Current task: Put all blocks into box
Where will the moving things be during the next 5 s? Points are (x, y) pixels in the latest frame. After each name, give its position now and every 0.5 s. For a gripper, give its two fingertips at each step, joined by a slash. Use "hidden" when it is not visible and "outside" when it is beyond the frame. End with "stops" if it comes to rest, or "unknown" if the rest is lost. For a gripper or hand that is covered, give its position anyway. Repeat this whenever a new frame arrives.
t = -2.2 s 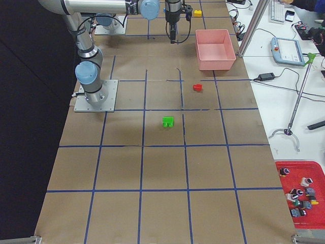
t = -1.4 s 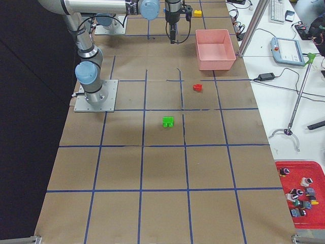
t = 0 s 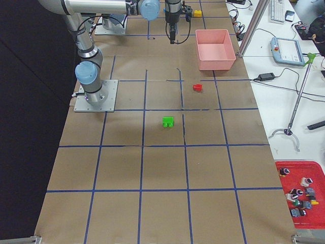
robot's left gripper: outside outside outside outside (167, 2)/(174, 5) (170, 6)/(177, 10) (168, 8)/(175, 12) (169, 9)/(175, 12) (169, 10)/(174, 13) (171, 8)/(176, 10) outside
robot's right gripper: (172, 33)/(172, 44) (172, 42)/(173, 52) (173, 65)/(175, 75) (172, 91)/(173, 104) (170, 102)/(170, 115) (168, 110)/(168, 123) (169, 114)/(169, 127) (169, 116)/(169, 128) (167, 116)/(167, 128) (166, 118)/(166, 127) (170, 117)/(170, 125)

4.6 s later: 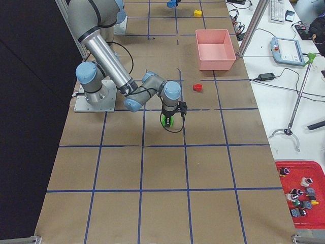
green block: (168, 121) (176, 115) (191, 101) (203, 89) (207, 81) (211, 72) (212, 60) (215, 48) (218, 41) (219, 42) (215, 49)
blue block: (172, 4) hidden hidden (208, 17) (210, 29) hidden hidden (219, 48) stops
robot's left gripper: (173, 5)/(177, 7) outside outside/(205, 1) (211, 18)/(214, 23) (213, 31)/(215, 35) (219, 33)/(222, 38) (217, 13)/(221, 20) outside outside outside (201, 5)/(201, 10)
robot's right gripper: (166, 118)/(166, 126) (173, 115)/(173, 124) (192, 100)/(195, 108) (203, 85)/(206, 93) (205, 79)/(209, 87) (210, 70)/(215, 78) (214, 57)/(219, 64) (213, 46)/(218, 52) (215, 39)/(221, 44) stops

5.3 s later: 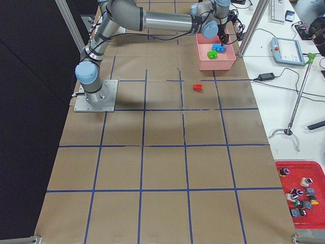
yellow block: hidden hidden hidden (199, 12) (204, 8) (210, 3) (215, 9) (219, 26) (221, 33) (221, 38) (222, 44)
robot's left gripper: (200, 10)/(199, 15) (199, 11)/(198, 16) (200, 11)/(199, 16) (200, 11)/(199, 15) (203, 5)/(203, 9) outside/(210, 2) (214, 8)/(218, 12) (220, 25)/(224, 28) (221, 29)/(225, 34) (218, 21)/(223, 27) (209, 3)/(213, 9)
robot's right gripper: (214, 38)/(222, 46) (216, 49)/(224, 58) (205, 65)/(211, 74) (197, 78)/(198, 88) (197, 80)/(196, 90) (197, 81)/(196, 91) (197, 81)/(197, 91) (197, 84)/(197, 91) stops

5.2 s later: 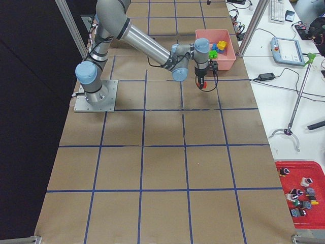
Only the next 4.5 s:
red block: (202, 84) (214, 60) (209, 53) (204, 46) (201, 43) stops
robot's left gripper: outside/(209, 5) outside/(194, 1) outside outside outside stops
robot's right gripper: (201, 84)/(201, 88) (213, 61)/(215, 65) (211, 43)/(213, 46) (213, 38)/(216, 43) (211, 37)/(217, 45) (211, 37)/(216, 47) (193, 33)/(198, 42) (171, 34)/(175, 43) (167, 34)/(170, 43) (167, 35)/(169, 44)

